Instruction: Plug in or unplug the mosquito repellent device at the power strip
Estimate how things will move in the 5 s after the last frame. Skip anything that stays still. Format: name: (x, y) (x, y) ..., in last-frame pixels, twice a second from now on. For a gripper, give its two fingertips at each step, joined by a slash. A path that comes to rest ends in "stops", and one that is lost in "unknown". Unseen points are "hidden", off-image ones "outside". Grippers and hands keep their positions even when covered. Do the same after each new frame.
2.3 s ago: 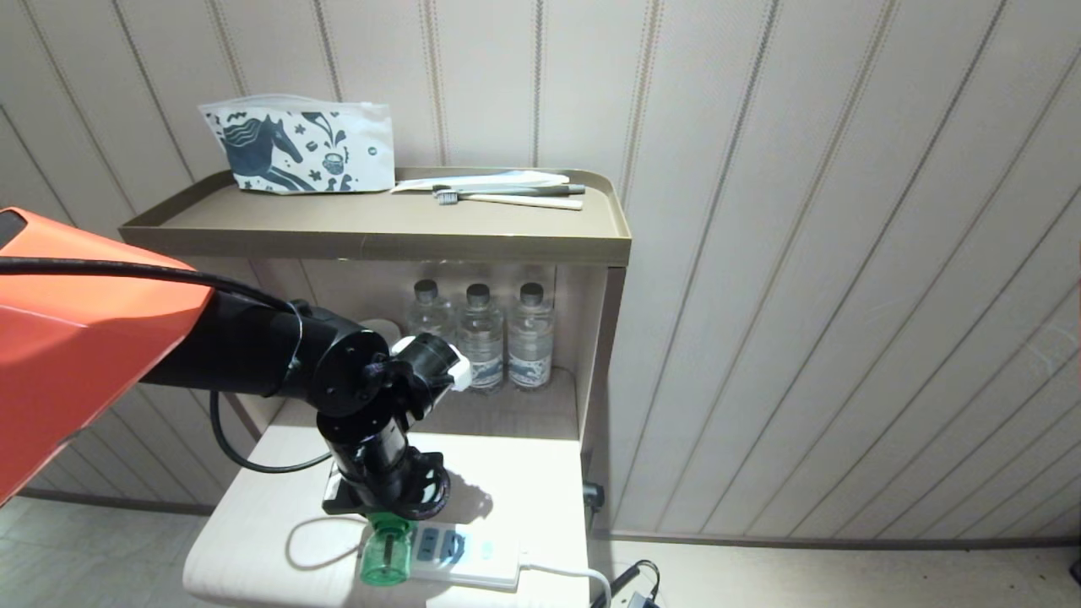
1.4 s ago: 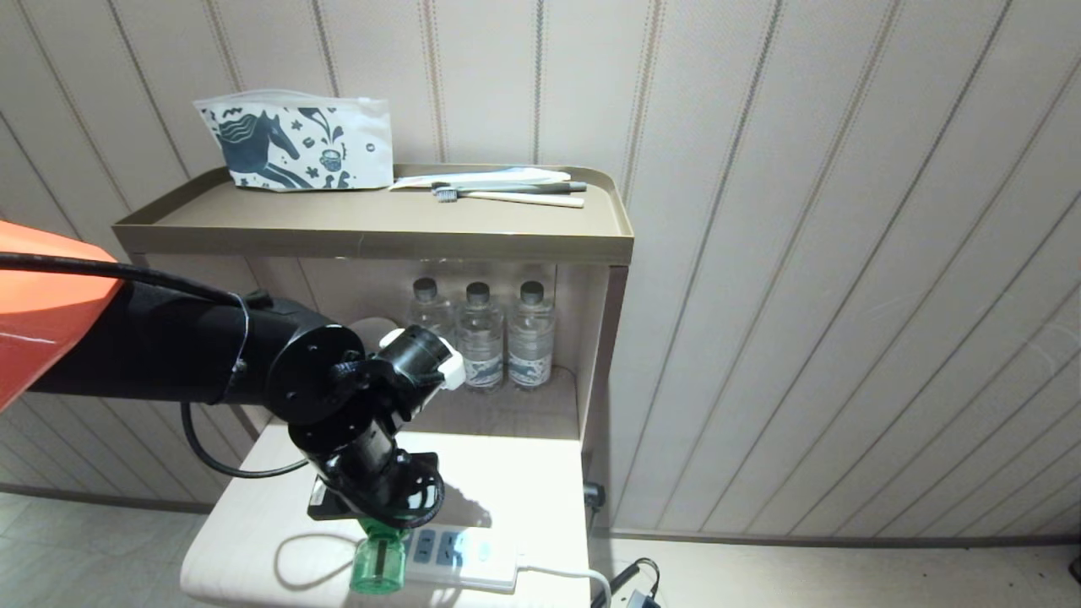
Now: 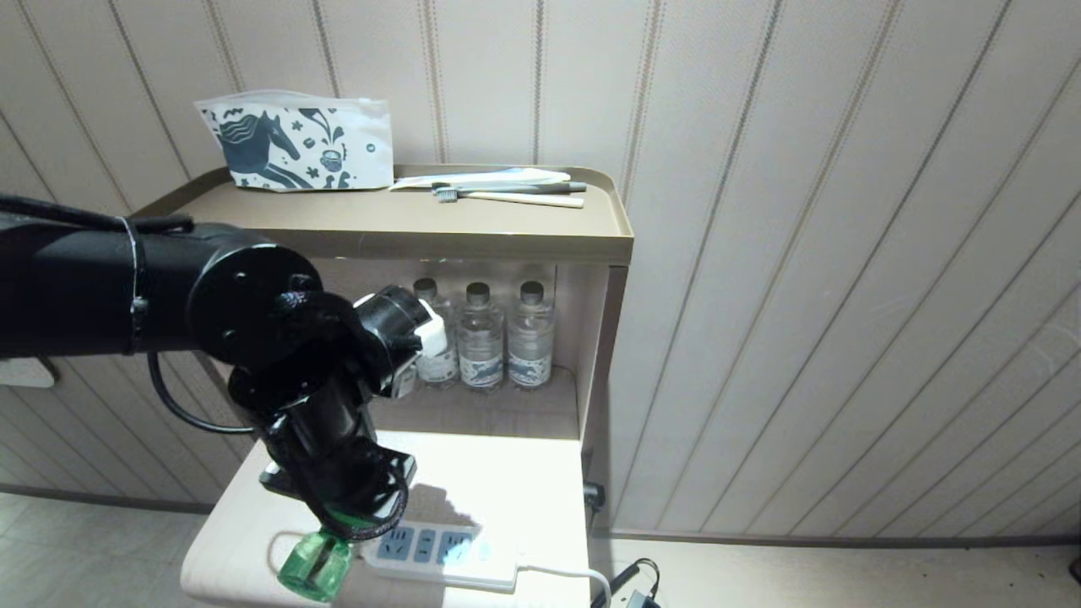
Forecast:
green mosquito repellent device: (326, 552) (371, 541) (393, 532) (379, 524) (377, 525) (377, 525) (380, 524) (380, 530) stops
left gripper: (316, 522)/(367, 534) (351, 516)/(409, 520) (368, 511)/(428, 511) (357, 504)/(415, 505) (355, 505)/(412, 507) (355, 505)/(412, 506) (356, 504)/(414, 506) (356, 508)/(414, 511) stops

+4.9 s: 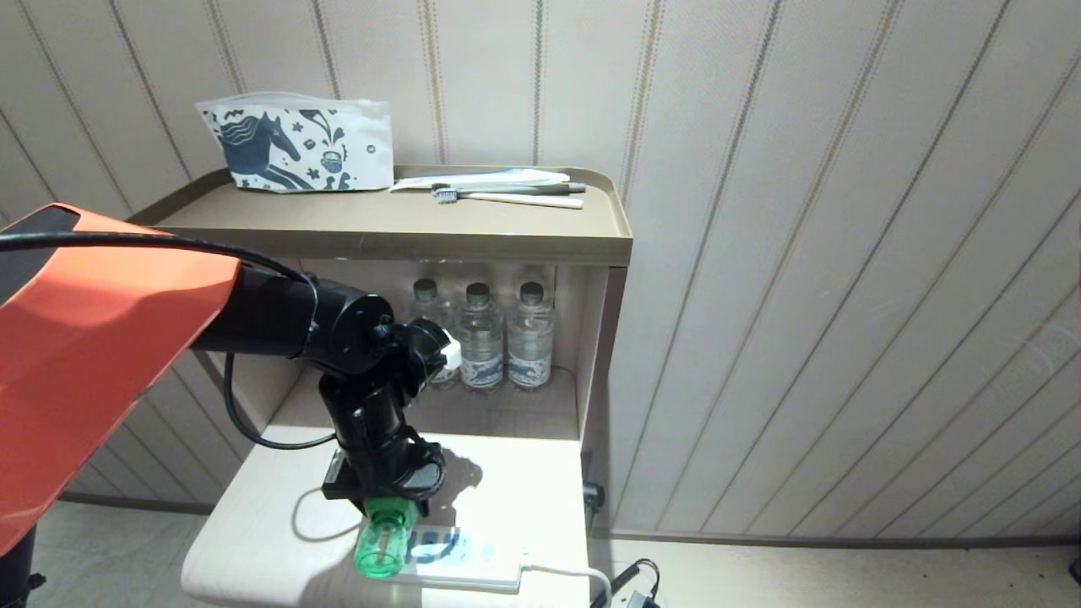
green mosquito repellent device: (387, 530) (390, 532) (392, 527) (393, 522) (398, 508) (400, 498) (400, 500) (397, 520) stops
white power strip: (444, 556) (444, 556) (444, 551) (444, 546) (445, 534) stops
left gripper: (363, 510)/(421, 512) (366, 510)/(421, 510) (368, 506)/(421, 506) (370, 502)/(421, 502) (374, 488)/(423, 488) (377, 478)/(424, 478) (377, 481)/(424, 481) (373, 500)/(421, 500) (374, 499)/(422, 499) (371, 491)/(427, 491) (350, 477)/(428, 454)

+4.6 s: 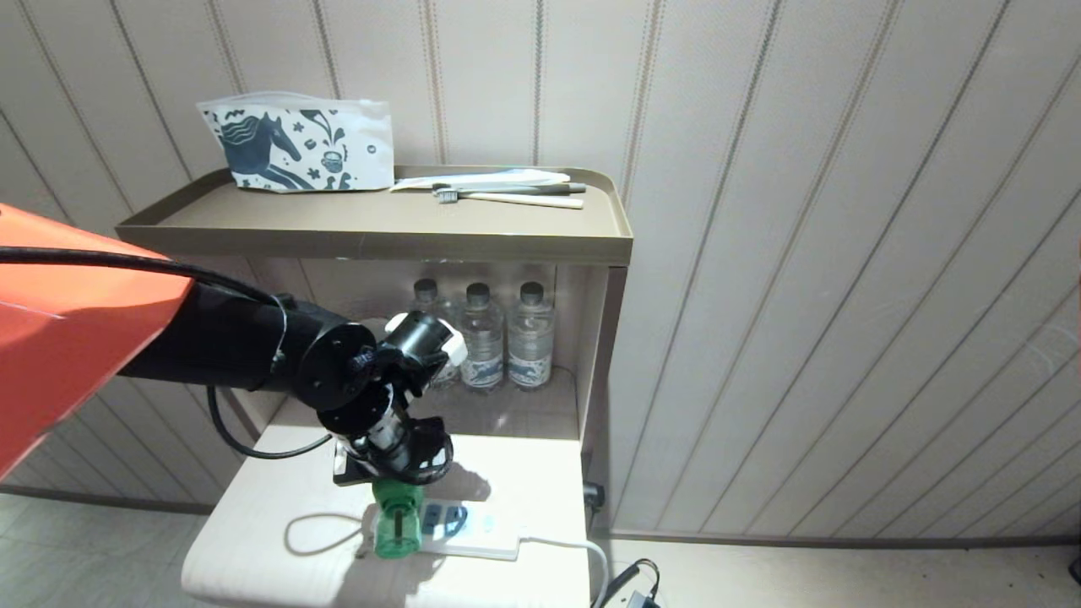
left gripper: (370, 488)/(429, 488) (345, 474)/(427, 445) (280, 440)/(353, 428) outside outside outside outside outside outside (182, 453)/(201, 448) (237, 513)/(297, 508)

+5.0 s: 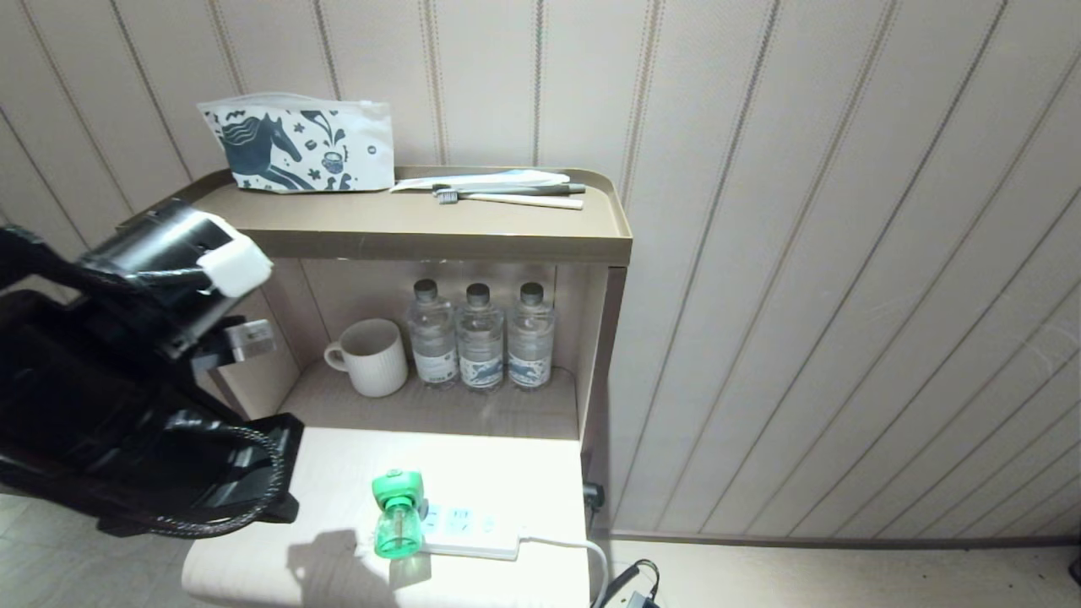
green mosquito repellent device: (399, 513) (399, 513) (399, 513) (399, 515) (399, 512) (398, 506) (397, 498) (398, 491) (402, 484) stops
white power strip: (444, 529) (444, 529) (444, 529) (444, 530) (447, 527) (448, 521) (448, 512) (449, 503) (452, 496) stops
left gripper: (237, 513)/(297, 508) (309, 518)/(384, 504) (348, 523)/(433, 502) (368, 513)/(431, 498) (373, 509)/(429, 495) (372, 503)/(427, 489) (371, 495)/(425, 481) (371, 487)/(425, 474) (376, 481)/(429, 466) (380, 481)/(432, 466) (385, 483)/(437, 468)

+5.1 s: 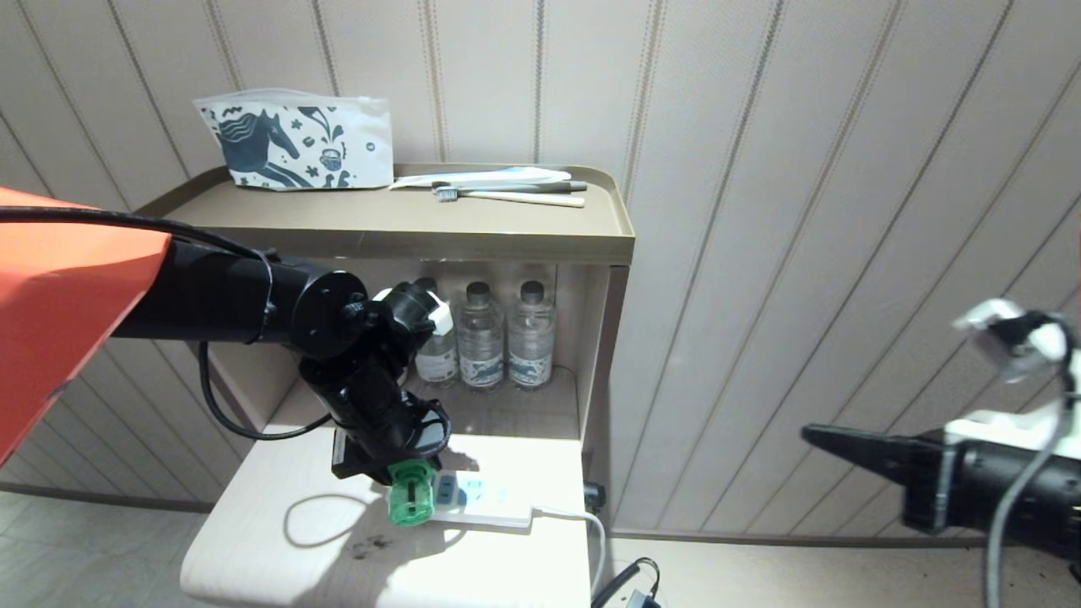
green mosquito repellent device: (410, 485) (422, 491) (432, 495) (437, 488) (442, 481) (411, 486) (355, 500) (309, 500) (298, 481) (286, 464) (280, 456)
white power strip: (459, 500) (470, 505) (480, 508) (480, 508) (480, 508) (482, 509) stops
left gripper: (385, 483)/(437, 468) (396, 487)/(448, 474) (407, 490)/(458, 478) (411, 483)/(463, 470) (415, 476)/(468, 462) (389, 475)/(440, 463) (342, 479)/(391, 468) (303, 472)/(349, 464) (290, 451)/(335, 449) (276, 431)/(322, 435) (270, 422)/(316, 429)
right gripper: (802, 434)/(809, 429) (632, 485)/(640, 478) (517, 515)/(525, 507) (509, 509)/(518, 501) (501, 502)/(510, 495) (502, 495)/(511, 489) (508, 488)/(517, 481) (512, 472)/(521, 466) outside outside outside

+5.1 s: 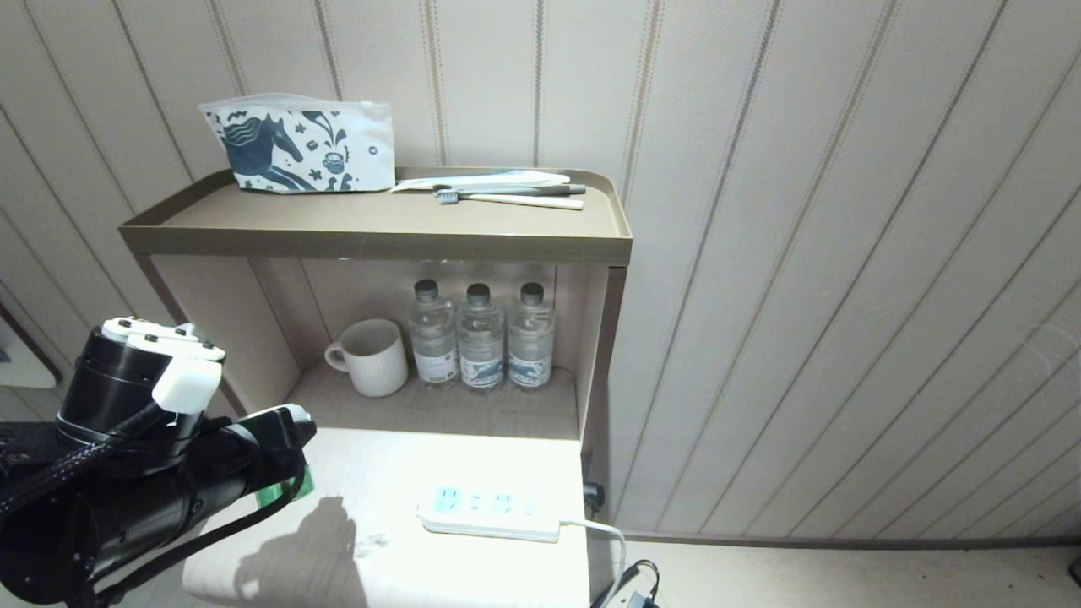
green mosquito repellent device: (280, 456) (289, 436) (296, 422) (288, 421) (251, 381) (230, 352) (238, 347) (247, 342) stops
white power strip: (488, 512) (488, 512) (488, 512) (486, 491) (482, 454) (479, 415) (477, 398) (475, 380) stops
left gripper: (270, 422)/(316, 429) (277, 403)/(321, 408) (284, 390)/(328, 395) (274, 390)/(320, 394) (227, 356)/(286, 356) (200, 335)/(268, 332) (205, 332)/(274, 329) (210, 328)/(281, 327) (213, 325)/(284, 324) (214, 324)/(288, 323) (190, 304)/(285, 298)

